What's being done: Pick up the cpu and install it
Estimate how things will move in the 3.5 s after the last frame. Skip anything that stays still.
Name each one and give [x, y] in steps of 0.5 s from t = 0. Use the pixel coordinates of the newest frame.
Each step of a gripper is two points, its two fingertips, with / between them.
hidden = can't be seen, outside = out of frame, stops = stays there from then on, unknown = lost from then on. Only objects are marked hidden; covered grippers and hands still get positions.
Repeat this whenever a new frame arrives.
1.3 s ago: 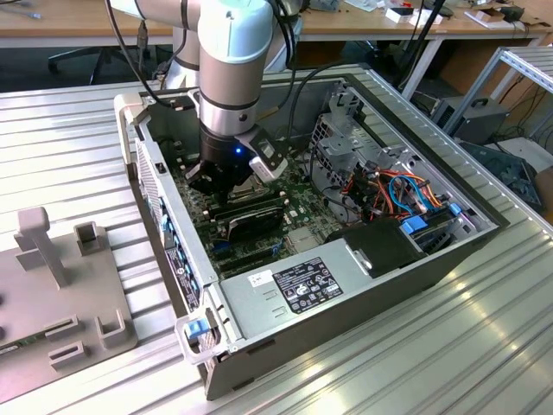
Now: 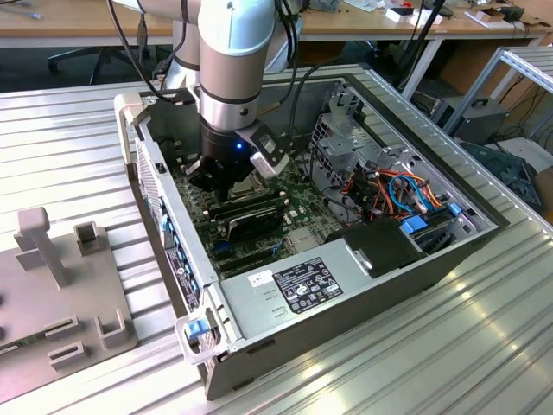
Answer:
gripper: [222, 199]/[222, 199] [223, 195]/[223, 195] [223, 192]/[223, 192] [223, 192]/[223, 192] [226, 192]/[226, 192] [237, 189]/[237, 189] [244, 186]/[244, 186] [243, 181]/[243, 181]

